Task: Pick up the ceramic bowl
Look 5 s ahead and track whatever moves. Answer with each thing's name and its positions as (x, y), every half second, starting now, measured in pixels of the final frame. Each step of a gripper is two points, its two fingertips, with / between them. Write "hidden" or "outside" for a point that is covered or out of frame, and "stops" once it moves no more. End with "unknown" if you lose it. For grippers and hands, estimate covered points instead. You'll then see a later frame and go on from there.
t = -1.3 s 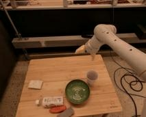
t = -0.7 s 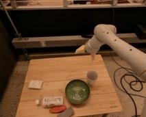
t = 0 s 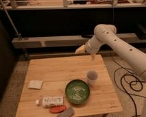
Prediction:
robot's right gripper: (90, 59)/(76, 53) (91, 61)/(76, 55) (92, 67)/(77, 61) (92, 77)/(77, 71) (92, 85)/(77, 79) (93, 89)/(78, 82) (93, 91)/(78, 84) (92, 92)/(77, 85) (90, 93)/(78, 86) (89, 93)/(79, 88) (87, 93)/(80, 90)

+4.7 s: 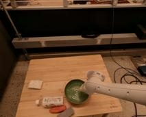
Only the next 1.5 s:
green ceramic bowl: (77, 92) (74, 91) (72, 88) (71, 87)
robot's right gripper: (88, 93)/(79, 89) (86, 93)/(80, 90) (83, 90)/(80, 89) (83, 88)/(80, 87)

